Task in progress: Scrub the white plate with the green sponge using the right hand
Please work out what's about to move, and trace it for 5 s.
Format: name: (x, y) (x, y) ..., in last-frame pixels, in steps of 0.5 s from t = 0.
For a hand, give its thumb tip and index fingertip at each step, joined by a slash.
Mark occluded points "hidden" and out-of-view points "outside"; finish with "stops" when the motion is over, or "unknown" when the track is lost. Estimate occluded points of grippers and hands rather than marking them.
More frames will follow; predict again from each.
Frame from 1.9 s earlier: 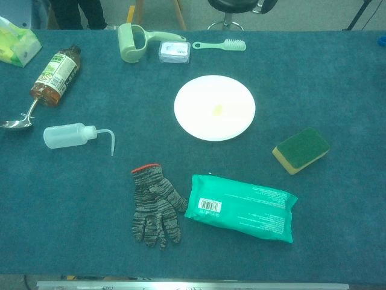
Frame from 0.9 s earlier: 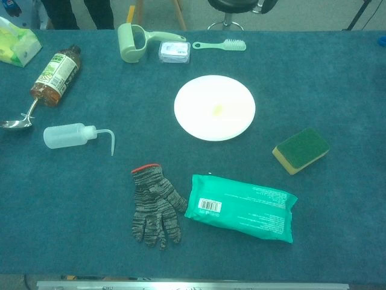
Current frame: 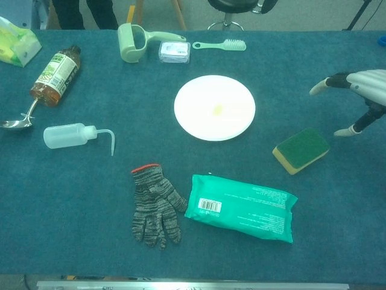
green and yellow sponge: (301, 150) (301, 150) (301, 150) (301, 151) (301, 147) (298, 116) (279, 95) (253, 88) (233, 87) (230, 100) (243, 95)
right robot hand: (335, 134)/(311, 93) (330, 155)/(298, 118) (329, 161)/(297, 127) (325, 163)/(296, 130) (322, 159)/(299, 129) (316, 130)/(300, 100) (295, 108)/(283, 79) (269, 100)/(256, 74) (251, 95)/(235, 72) (249, 107)/(232, 83) (261, 104)/(245, 80)

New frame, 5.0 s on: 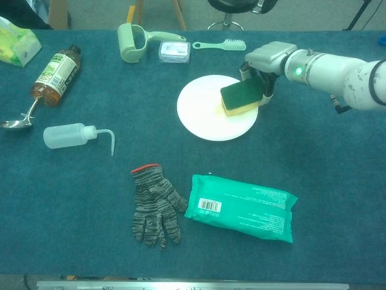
green and yellow sponge: (243, 95) (244, 85) (240, 91) (236, 91) (240, 93) (242, 90) (240, 93) (255, 87) (293, 94) (328, 131) (336, 159)
right robot hand: (261, 104)/(245, 80) (263, 94)/(247, 69) (258, 98)/(242, 75) (254, 98)/(238, 75) (257, 100)/(242, 77) (260, 98)/(245, 74) (258, 100)/(243, 77) (273, 96)/(258, 72) (313, 105)/(296, 77) (349, 144)/(330, 114) (363, 170)/(332, 122)

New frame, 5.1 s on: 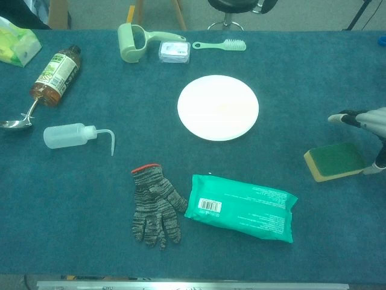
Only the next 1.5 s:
right robot hand: (364, 172)/(329, 119) (385, 115)/(376, 64) outside outside

